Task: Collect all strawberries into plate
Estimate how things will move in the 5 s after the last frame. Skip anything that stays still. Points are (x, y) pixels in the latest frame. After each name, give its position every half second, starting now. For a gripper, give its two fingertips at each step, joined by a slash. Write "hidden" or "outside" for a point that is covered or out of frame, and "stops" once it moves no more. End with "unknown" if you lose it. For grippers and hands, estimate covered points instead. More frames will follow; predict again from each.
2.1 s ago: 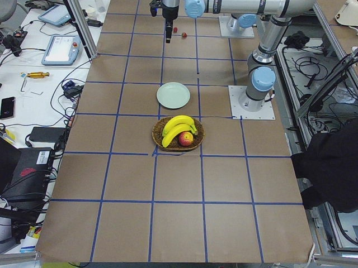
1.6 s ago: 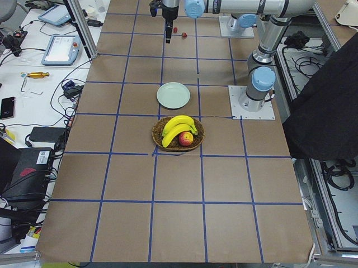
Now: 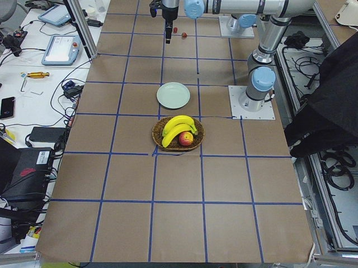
red strawberry: (184, 35) (184, 35) (184, 35) (184, 35) (184, 35) (184, 35) (184, 35) (184, 35) (180, 39) (175, 43) (171, 47)
robot's right gripper: outside (170, 0)/outside (178, 14)/(179, 7) (182, 27)/(182, 19) (185, 37)/(185, 29) (186, 39)/(186, 32) (186, 40)/(186, 33) (186, 40)/(186, 33) (186, 38)/(186, 35) (180, 37)/(180, 34) (173, 47)/(173, 45)

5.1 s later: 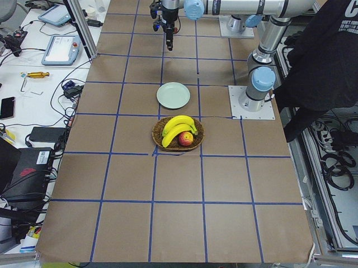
red strawberry: (170, 48) (172, 56) (173, 62) stops
robot's right gripper: (171, 51)/(172, 49) (171, 61)/(172, 58) (175, 64)/(176, 60) (172, 57)/(175, 50) (167, 38)/(171, 30) (167, 25)/(169, 17) (169, 28)/(170, 21) (170, 32)/(171, 26) (171, 33)/(171, 27) (170, 31)/(171, 28) (164, 27)/(165, 25)

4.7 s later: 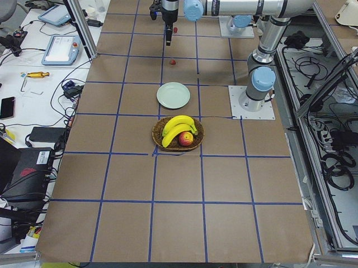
robot's right gripper: (170, 30)/(170, 27) (162, 29)/(163, 27) (168, 47)/(169, 45) (181, 62)/(182, 59) (183, 68)/(184, 65) (181, 65)/(183, 58) (176, 47)/(180, 39) (174, 36)/(176, 28) (175, 29)/(176, 20) (175, 32)/(175, 25) (176, 33)/(176, 28)

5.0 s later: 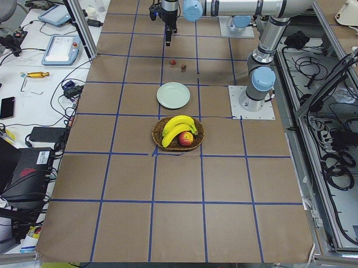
red strawberry: (175, 30) (174, 29) hidden (180, 54) (181, 58) (183, 61) stops
robot's left gripper: (168, 46)/(168, 36) (168, 46)/(168, 36) (168, 46)/(168, 36) (168, 46)/(168, 36) (168, 46)/(168, 36) (168, 46)/(168, 36) (168, 47)/(168, 36) (168, 47)/(169, 37) (168, 47)/(168, 37) (168, 43)/(168, 32) (172, 40)/(171, 29)
robot's right gripper: (176, 33)/(176, 27) (176, 32)/(176, 29) (170, 35)/(171, 32) (176, 51)/(177, 48) (183, 62)/(184, 59) (182, 63)/(184, 57) (174, 45)/(177, 38) (170, 19)/(173, 12) outside outside outside

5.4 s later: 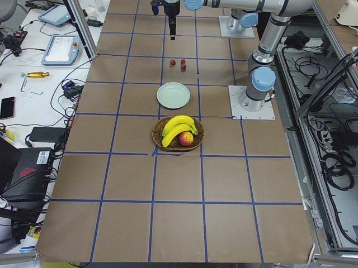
robot's left gripper: (173, 41)/(172, 31) (173, 41)/(172, 31) (173, 41)/(172, 31) (173, 43)/(172, 32) (174, 54)/(173, 44) (174, 63)/(173, 54) (176, 68)/(175, 59) (183, 71)/(181, 63) (185, 71)/(182, 64) stops

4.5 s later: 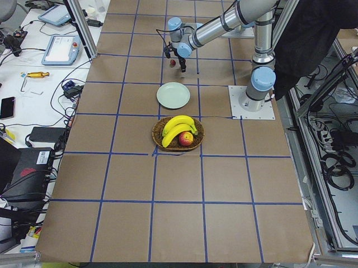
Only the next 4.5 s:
red strawberry: (183, 67) (183, 67) (183, 67) (181, 68) (176, 76) (176, 91) (179, 95) (182, 98) stops
robot's left gripper: (184, 72)/(182, 65) (185, 73)/(183, 66) (185, 72)/(184, 69) (181, 71)/(181, 68) (176, 80)/(176, 77) (176, 95)/(176, 91) (176, 97)/(176, 88) (166, 76)/(164, 66) (165, 65)/(163, 55) (171, 66)/(169, 58)

